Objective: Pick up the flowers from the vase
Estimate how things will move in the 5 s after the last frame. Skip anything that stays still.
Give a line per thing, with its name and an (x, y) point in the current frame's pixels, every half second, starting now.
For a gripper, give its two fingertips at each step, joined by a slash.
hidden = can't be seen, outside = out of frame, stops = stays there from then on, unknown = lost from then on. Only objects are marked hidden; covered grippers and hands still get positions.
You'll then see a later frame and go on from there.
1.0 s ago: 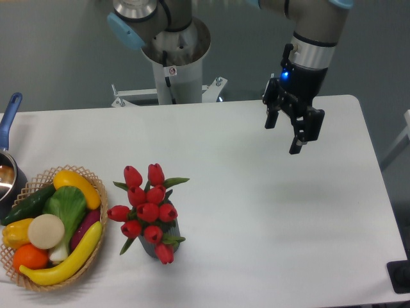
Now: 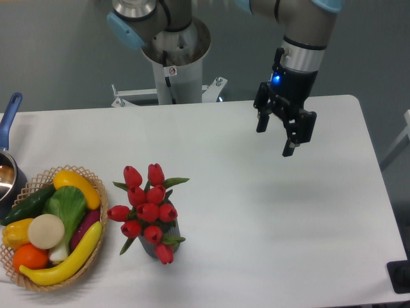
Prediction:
gripper: (285, 154)/(261, 132) (264, 164)/(236, 141) (225, 181)/(195, 155) (203, 195)/(174, 166) (189, 210)/(162, 180) (181, 222)/(154, 191) (171, 226)/(146, 193) (166, 231)/(141, 199) (157, 229)/(141, 207) (153, 226)/(142, 210) (154, 225)/(143, 209)

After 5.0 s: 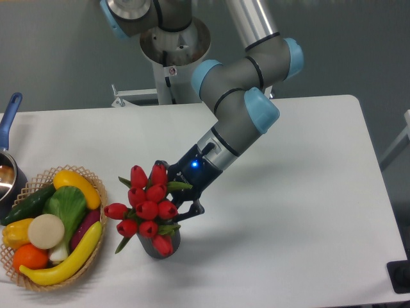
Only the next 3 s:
red tulip bouquet: (147, 209) (157, 198) (167, 187) (194, 173) (220, 158) (238, 152) (250, 149)
gripper: (154, 225)/(143, 209) (157, 216)/(144, 201) (161, 209)/(146, 192) (176, 202)/(158, 184) (203, 188)/(183, 168) (214, 186)/(193, 166) (229, 184)/(208, 165)

